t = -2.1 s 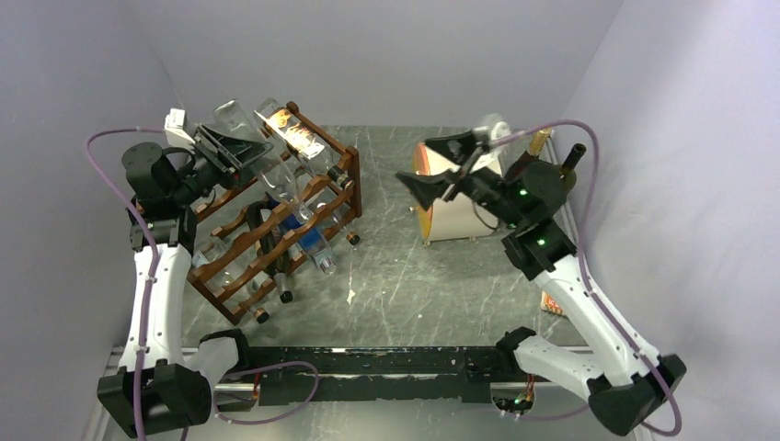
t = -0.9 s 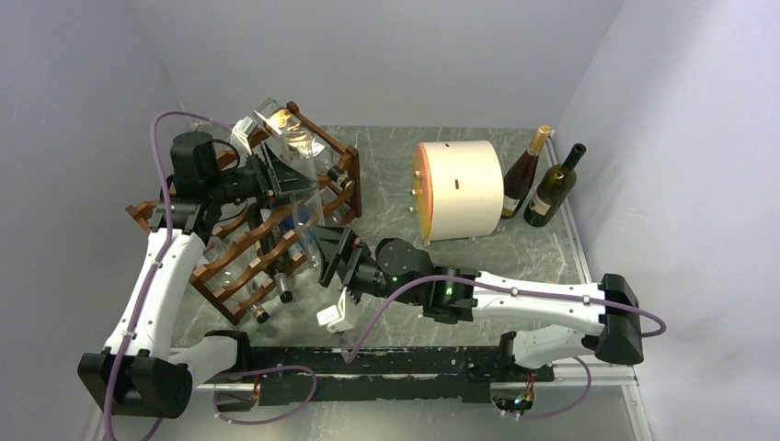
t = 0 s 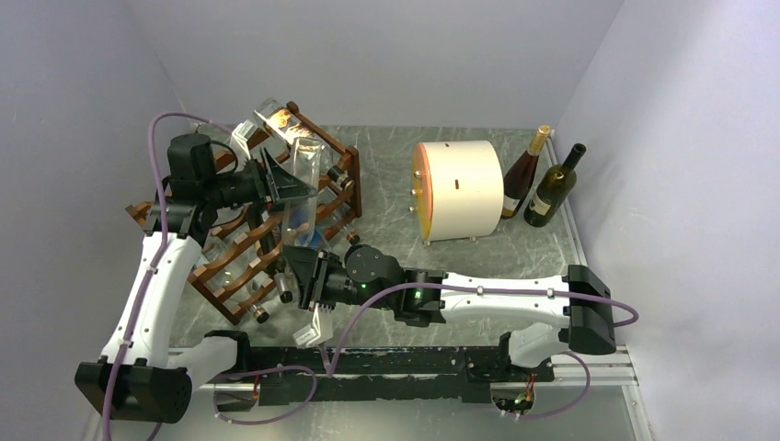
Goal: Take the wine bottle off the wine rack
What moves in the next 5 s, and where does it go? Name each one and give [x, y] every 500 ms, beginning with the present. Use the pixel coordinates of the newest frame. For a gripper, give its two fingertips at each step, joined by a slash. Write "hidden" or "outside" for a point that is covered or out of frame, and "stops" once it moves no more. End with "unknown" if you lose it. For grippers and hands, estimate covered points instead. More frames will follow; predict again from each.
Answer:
clear round glass bottle: [301, 199] [293, 191] [290, 188] [313, 170] [427, 132] [521, 158] [532, 189] [520, 206] [517, 210] [514, 215] [513, 217]
robot's left gripper: [309, 200]/[317, 192] [304, 197]/[315, 188] [297, 191]/[312, 182] [266, 176]/[290, 168] [253, 175]/[280, 167] [256, 183]/[283, 174] [261, 189]/[286, 179] [262, 191]/[287, 182] stops
robot's right gripper: [286, 253]/[280, 251] [275, 248]/[270, 245] [273, 244]/[267, 241] [288, 222]/[285, 217] [372, 138]/[377, 129] [498, 128]/[513, 121] [516, 165]/[528, 161] [522, 170]/[534, 169] [517, 175]/[528, 175] [518, 183]/[529, 183] [517, 179]/[541, 182]

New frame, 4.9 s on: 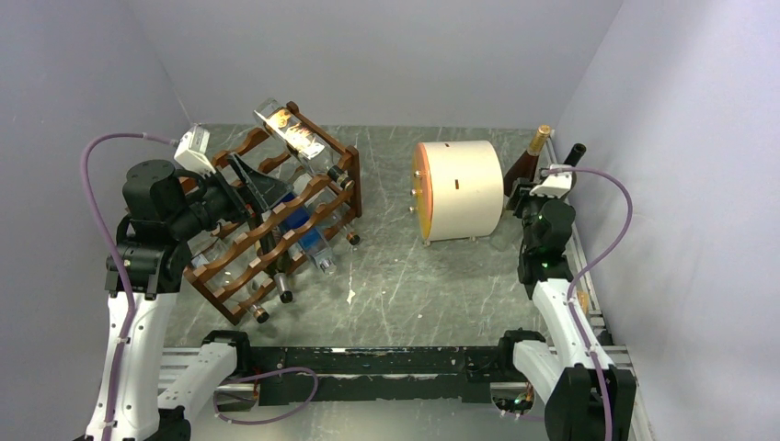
clear square bottle with black and gold label: [301, 143] [301, 143] [301, 143] [301, 143] [301, 143] [301, 143] [301, 143] [299, 144] [292, 144] [282, 151] [289, 167]
robot's left gripper: [267, 194]/[291, 185] [267, 194]/[292, 185] [269, 197]/[294, 187] [271, 177]/[297, 161] [280, 152]/[310, 129] [274, 144]/[304, 119] [283, 147]/[308, 127] [285, 147]/[307, 128] [269, 142]/[286, 121] [256, 145]/[270, 124] [276, 153]/[287, 136]
robot's right gripper: [517, 182]/[538, 184] [521, 159]/[561, 167] [524, 124]/[563, 131] [483, 136]/[513, 139] [478, 147]/[516, 150] [475, 152]/[515, 153] [473, 153]/[514, 153] [471, 155]/[512, 154] [465, 155]/[506, 151] [452, 157]/[491, 148] [410, 179]/[441, 153]

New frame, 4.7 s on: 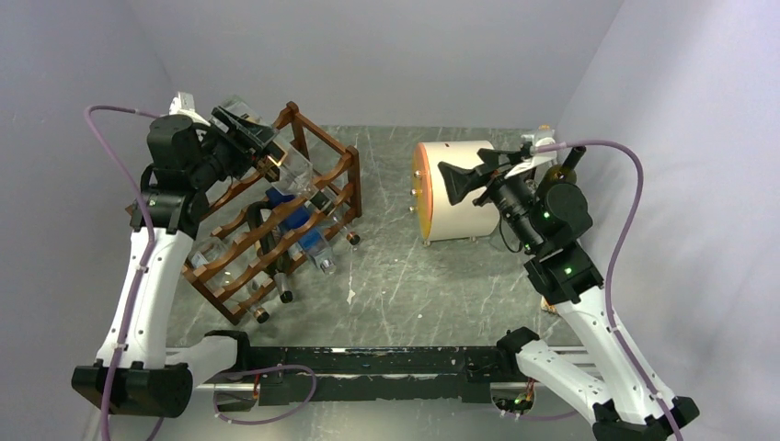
clear square bottle with black and gold label: [277, 155] [300, 178] [301, 192] [301, 201] [301, 201] [301, 202] [301, 204] [319, 203] [353, 204] [413, 226] [443, 255]
robot's left gripper: [261, 149]/[275, 130] [297, 169]/[305, 152] [311, 186]/[314, 171] [312, 192]/[315, 178] [312, 192]/[316, 177] [312, 196]/[316, 180] [304, 196]/[314, 177] [293, 192]/[309, 176] [282, 190]/[303, 174] [275, 194]/[298, 180] [275, 199]/[298, 186]
robot's right gripper: [440, 162]/[477, 149] [383, 210]/[403, 170] [338, 261]/[334, 221] [316, 250]/[311, 218] [292, 257]/[281, 232] [282, 255]/[276, 245] [278, 247]/[276, 240] [297, 244]/[296, 234] [325, 227]/[328, 214] [382, 211]/[391, 198] [427, 228]/[439, 221]

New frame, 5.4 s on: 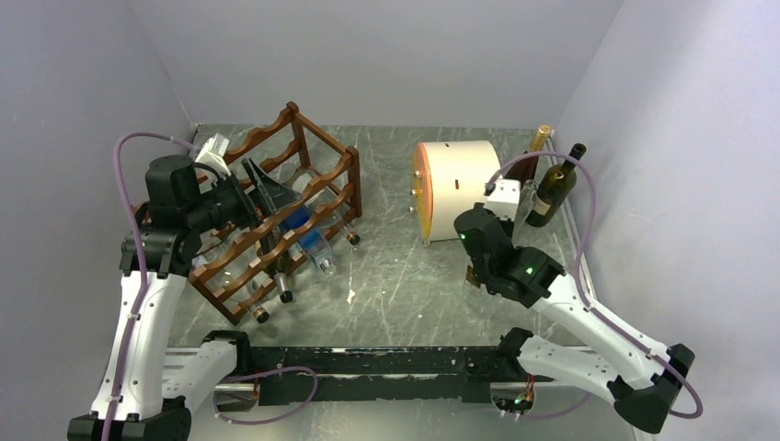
clear square bottle with black and gold label: [487, 252] hidden hidden [548, 222] stops
robot's left gripper: [277, 208]/[300, 196] [278, 204]/[301, 194] [276, 204]/[300, 195] [275, 207]/[299, 198] [276, 207]/[300, 197] [282, 210]/[303, 200] [287, 216]/[307, 205] [286, 212]/[307, 202] [271, 203]/[296, 192] [257, 184]/[287, 170] [258, 202]/[287, 190]
robot's right gripper: [485, 221]/[497, 222] [535, 218]/[546, 224] [577, 210]/[587, 218] [576, 189]/[585, 197] [571, 193]/[580, 200] [561, 189]/[585, 206] [563, 176]/[596, 200] [582, 148]/[618, 177] [501, 121]/[531, 129] [364, 183]/[392, 174] [336, 252]/[364, 232]

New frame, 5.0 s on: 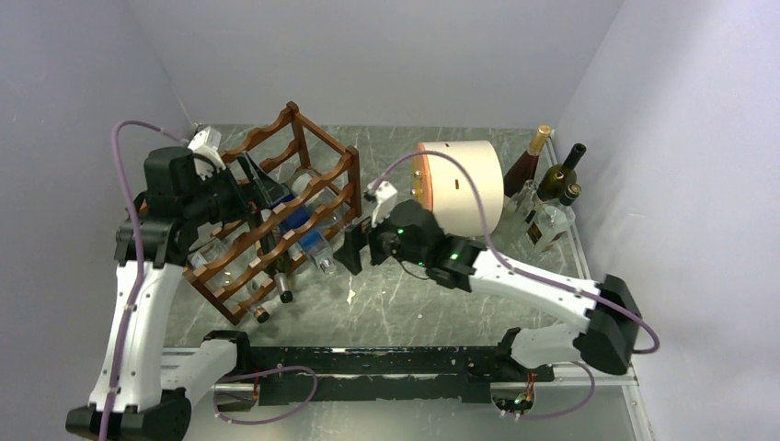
blue square bottle: [300, 227] [300, 227] [300, 227] [300, 227] [300, 227] [300, 227] [300, 227] [315, 238] [335, 253] [359, 256] [388, 250]
robot's left gripper: [257, 203]/[287, 190] [269, 213]/[293, 213] [283, 212]/[303, 225] [276, 230]/[299, 249] [272, 235]/[296, 255] [264, 224]/[290, 246] [253, 212]/[281, 233] [252, 207]/[281, 224] [254, 181]/[284, 200] [286, 168]/[308, 189] [346, 201]/[365, 229]
robot's right gripper: [335, 253]/[363, 233] [344, 247]/[366, 232] [338, 242]/[356, 229] [333, 243]/[356, 228] [310, 267]/[337, 248] [303, 260]/[331, 244] [306, 255]/[326, 243] [317, 262]/[337, 249] [340, 271]/[359, 256] [360, 275]/[380, 261] [387, 260]/[410, 249]

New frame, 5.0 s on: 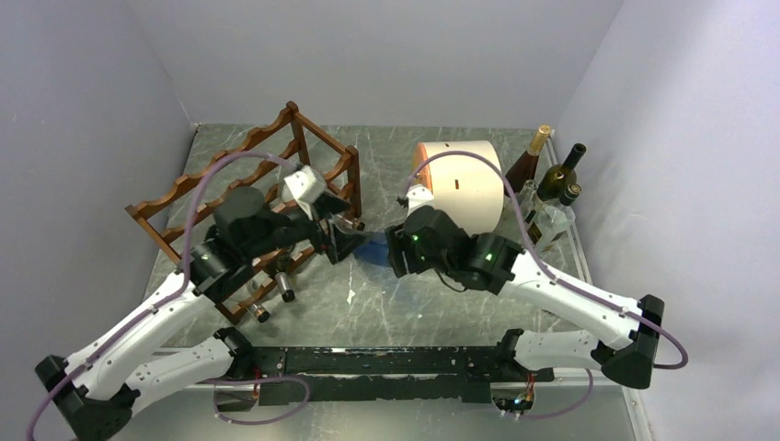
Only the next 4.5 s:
blue square bottle: [390, 250] [414, 251] [413, 251] [409, 253] [407, 254] [421, 251] [478, 242] [518, 235] stops
robot's left gripper: [352, 205]/[371, 235] [371, 239]/[389, 273] [388, 252]/[405, 287] [403, 248]/[416, 269] [400, 248]/[414, 269] [393, 242]/[415, 271] [373, 244]/[394, 273] [366, 247]/[387, 275] stops
robot's right gripper: [391, 257]/[414, 246] [413, 250]/[436, 238] [411, 252]/[433, 240] [406, 247]/[428, 235] [392, 248]/[421, 232] [410, 238]/[433, 227] [475, 217]/[503, 215] [516, 212]/[542, 220] [517, 211]/[542, 219] [510, 204]/[549, 216]

